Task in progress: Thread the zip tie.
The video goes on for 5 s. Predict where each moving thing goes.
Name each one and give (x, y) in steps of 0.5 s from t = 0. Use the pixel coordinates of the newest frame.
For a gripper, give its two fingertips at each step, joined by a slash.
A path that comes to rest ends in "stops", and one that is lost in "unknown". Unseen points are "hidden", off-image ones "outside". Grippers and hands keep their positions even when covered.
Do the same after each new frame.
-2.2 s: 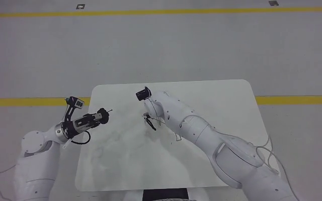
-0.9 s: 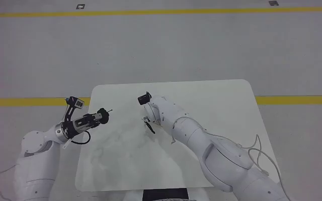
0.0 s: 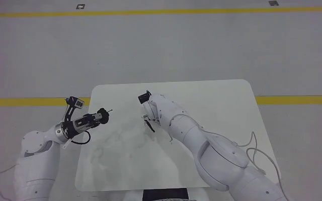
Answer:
black zip tie: hidden hidden hidden hidden hidden hidden hidden hidden (152, 105) (152, 104) (148, 99)
robot's right gripper: (155, 118)/(155, 118) (152, 120)/(160, 116) (155, 119)/(157, 118) (154, 119)/(157, 118) (153, 119)/(158, 117) (152, 120)/(157, 117) (155, 119)/(155, 119) (153, 116)/(154, 116) (151, 108)/(151, 108) (153, 103)/(153, 103) (151, 103)/(151, 103)

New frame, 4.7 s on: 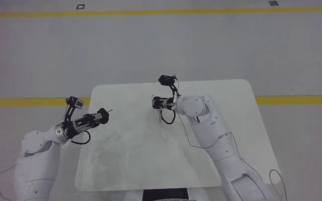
black zip tie: (107, 113) (110, 111) (113, 109) (116, 109) (119, 110) stops
black zip tie: (152, 103) (145, 97) (138, 92) (132, 94) (128, 95) stops
robot's left gripper: (108, 114)/(108, 113) (108, 114)/(108, 113) (115, 109)/(115, 109) (119, 110)/(118, 110) (121, 110)/(121, 110) stops
robot's right gripper: (152, 103)/(152, 103) (150, 103)/(150, 103) (137, 91)/(137, 91) (131, 94)/(131, 94) (128, 95)/(128, 95) stops

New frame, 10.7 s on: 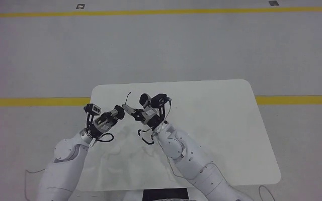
black zip tie: (121, 107) (115, 108) (108, 110) stops
black zip tie: (126, 101) (119, 99) (111, 100) (109, 100) (108, 101) (108, 101) (108, 101) (107, 101) (107, 103) (111, 106) (113, 109)
robot's left gripper: (123, 108)/(122, 108) (116, 109)/(116, 108) (108, 110)/(108, 110) stops
robot's right gripper: (122, 107)/(143, 96) (125, 111)/(148, 94) (125, 114)/(149, 93) (122, 120)/(146, 98) (117, 117)/(135, 101) (114, 116)/(124, 105) (111, 115)/(120, 106) (111, 113)/(116, 106) (114, 110)/(114, 110) (118, 111)/(118, 111) (122, 112)/(122, 111)

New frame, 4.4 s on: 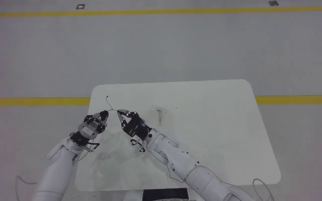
black zip tie: (111, 106) (113, 108) (115, 110) (118, 110) (121, 110) (123, 111) (121, 108) (124, 107) stops
robot's right gripper: (117, 111)/(117, 110) (121, 112)/(121, 111) (124, 112)/(124, 112) (128, 111)/(128, 111) (131, 111)/(131, 111) (133, 110)/(133, 110) (137, 114)/(158, 100) (145, 112)/(170, 98) (154, 109)/(179, 98) (156, 108)/(181, 97) (156, 108)/(181, 97)

